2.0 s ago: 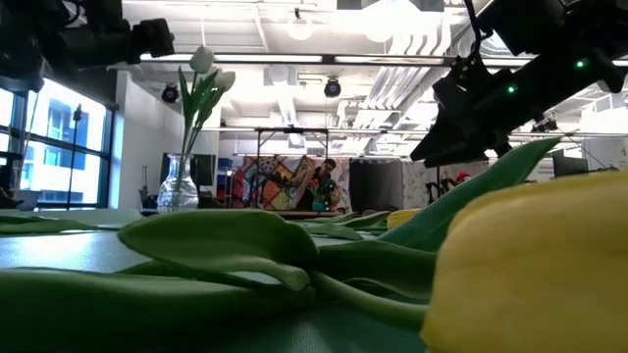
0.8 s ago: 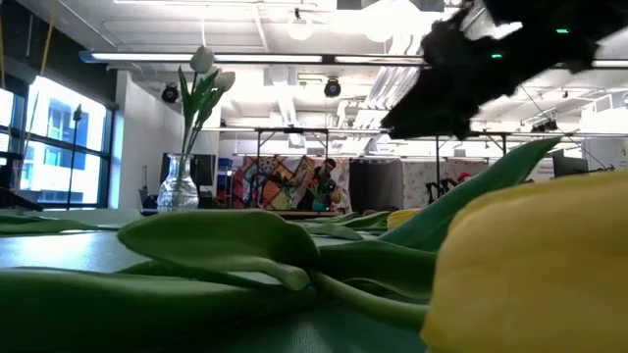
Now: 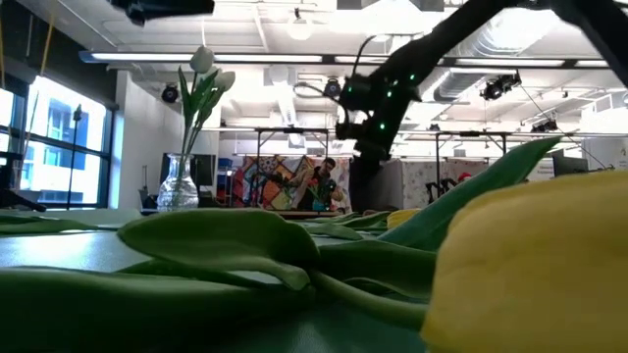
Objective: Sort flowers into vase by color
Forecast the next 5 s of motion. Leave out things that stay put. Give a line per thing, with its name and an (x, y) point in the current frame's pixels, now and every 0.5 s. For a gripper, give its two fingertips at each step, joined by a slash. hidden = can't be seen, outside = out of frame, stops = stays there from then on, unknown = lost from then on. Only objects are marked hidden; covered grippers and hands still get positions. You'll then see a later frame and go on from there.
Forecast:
red tulip: (343, 218) (343, 218) (343, 218) (367, 180) (350, 126) (347, 118) (344, 110) (342, 107) (331, 103) (309, 103) (298, 107)
robot's left gripper: (216, 8)/(216, 7) (234, 55)/(236, 54) (242, 78)/(243, 78) (251, 106)/(252, 107) (268, 105)/(276, 113) (278, 116)/(281, 126) (284, 117)/(285, 123) (278, 133)/(278, 135) (275, 135)/(275, 135) (270, 142)/(270, 142) (260, 142)/(260, 142)
robot's right gripper: (355, 195)/(357, 194) (356, 213)/(356, 213) (369, 225)/(369, 225) (403, 173)/(403, 174) (398, 117)/(398, 118) (405, 97)/(405, 97) (403, 96)/(403, 97) (397, 97)/(397, 97) (358, 85)/(359, 97) (348, 29)/(351, 44) (347, 24)/(354, 37)

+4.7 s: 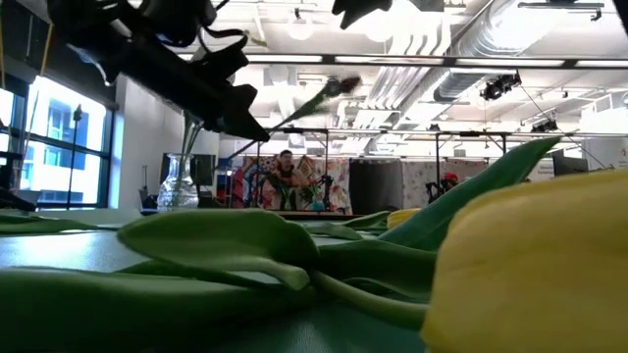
red tulip: (302, 110) (294, 104) (301, 77) (297, 48) (293, 43) (294, 47) (326, 58) (393, 76) (454, 77) (470, 105) (473, 110)
robot's left gripper: (267, 138)/(267, 138) (260, 139)/(260, 139) (277, 112)/(277, 112) (287, 76)/(287, 76) (285, 61)/(285, 61) (284, 68)/(284, 68) (279, 97)/(280, 94) (261, 149)/(266, 147) stops
robot's right gripper: (338, 14)/(344, 27) (348, 49)/(356, 63) (347, 49)/(350, 70) (332, 74)/(338, 92) (287, 34)/(294, 54) (285, 30)/(289, 40) (293, 65)/(293, 65) (399, 101)/(399, 101) (455, 95)/(455, 95) (468, 120)/(470, 120) (461, 117)/(478, 119)

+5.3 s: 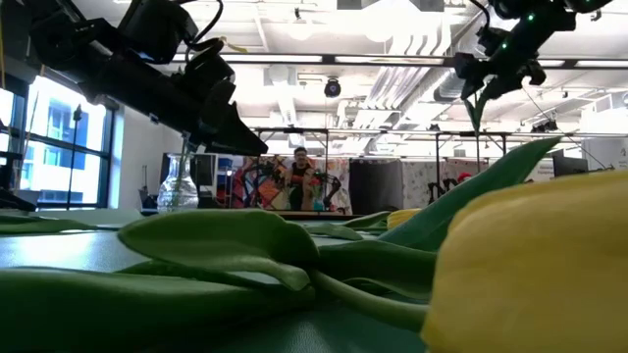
red tulip: (365, 224) (365, 224) (365, 224) (365, 224) (365, 224) (365, 224) (365, 224) (365, 224) (391, 210) (384, 159) (376, 133)
robot's left gripper: (261, 153)/(266, 151) (261, 153)/(266, 151) (261, 153)/(266, 151) (261, 152)/(266, 149) (263, 149)/(268, 147) (265, 146)/(270, 142) (266, 145)/(271, 142) (266, 145)/(271, 142) (267, 143)/(271, 143) (291, 118)/(293, 119) (283, 137)/(282, 138)
robot's right gripper: (463, 98)/(480, 100) (445, 58)/(459, 61) (432, 6)/(438, 18) (403, 21)/(406, 34) (374, 84)/(377, 94) (365, 157)/(374, 163) (366, 218)/(378, 220) (361, 230)/(371, 233) (386, 231)/(387, 231) (356, 156)/(356, 156) (348, 137)/(348, 137)

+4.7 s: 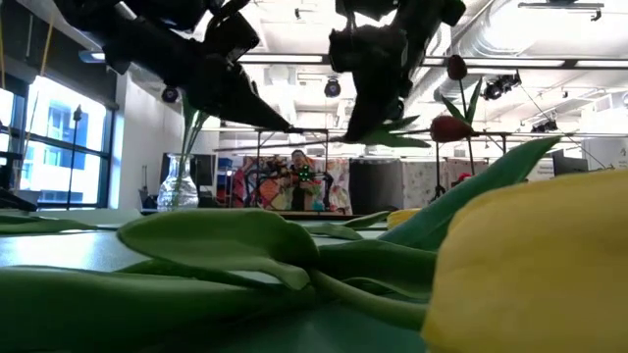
red tulip: (377, 135) (375, 131) (375, 129) (365, 130) (327, 128) (298, 90) (291, 53) (289, 36) (296, 45) (303, 61) (307, 73)
robot's left gripper: (289, 128)/(288, 128) (280, 140)/(279, 141) (277, 144)/(275, 146) (275, 147)/(274, 147) (277, 139)/(277, 139) (266, 116)/(266, 116) (271, 78)/(271, 78) (272, 63)/(272, 63) (271, 69)/(271, 69) (290, 100)/(290, 100) (293, 104)/(293, 104)
robot's right gripper: (351, 141)/(351, 141) (348, 136)/(348, 136) (349, 132)/(349, 132) (346, 129)/(346, 131) (346, 32)/(354, 43) (355, 33)/(361, 51) (347, 52)/(352, 70) (317, 30)/(322, 49) (291, 18)/(295, 40) (288, 52)/(294, 70) (291, 61)/(291, 62)

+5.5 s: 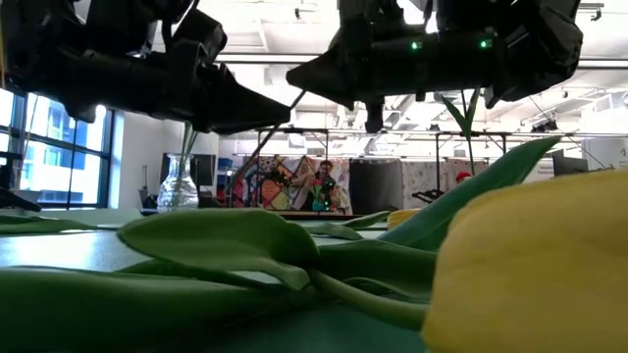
red tulip: (307, 83) (299, 73) (302, 74) (306, 63) (310, 53) (314, 57) (321, 75) (392, 72) (447, 78) (483, 71) (515, 61)
robot's left gripper: (290, 119)/(291, 115) (297, 110)/(295, 103) (297, 113)/(297, 113) (299, 94)/(299, 94) (292, 102)/(292, 102) (299, 105)/(299, 105) (293, 131)/(294, 129) (282, 146)/(287, 142) stops
robot's right gripper: (289, 78)/(289, 78) (279, 67)/(279, 67) (280, 67)/(280, 68) (280, 55)/(289, 80) (318, 42)/(320, 61) (310, 40)/(311, 48) (312, 72)/(312, 72) (382, 84)/(382, 84) (440, 84)/(440, 84) (477, 68)/(477, 68) (511, 63)/(511, 63)

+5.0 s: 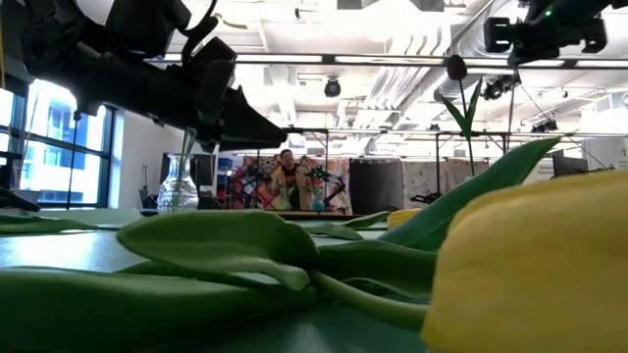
red tulip: (515, 61) (487, 90) (476, 107) (482, 109) (484, 110) (477, 109) stops
tulip with long green leaves: (437, 226) (437, 226) (437, 226) (437, 226) (437, 226) (437, 226) (437, 226) (437, 226) (437, 226) (437, 226) (435, 242)
robot's left gripper: (281, 144)/(286, 139) (281, 144)/(287, 140) (280, 151)/(284, 147) (277, 156)/(282, 153) (277, 157)/(282, 153) (275, 163)/(280, 162) (253, 207)/(255, 208) (263, 196)/(257, 195) (313, 162)/(295, 162) (330, 237)/(304, 238) (322, 255)/(321, 255)
robot's right gripper: (511, 63)/(511, 63) (479, 96)/(479, 96) (466, 107)/(478, 109) (463, 87)/(478, 94) (470, 58)/(483, 66) outside/(452, 14) outside/(419, 16) (402, 44)/(393, 63) (399, 38)/(392, 58) (402, 49)/(394, 68) (401, 48)/(394, 68)

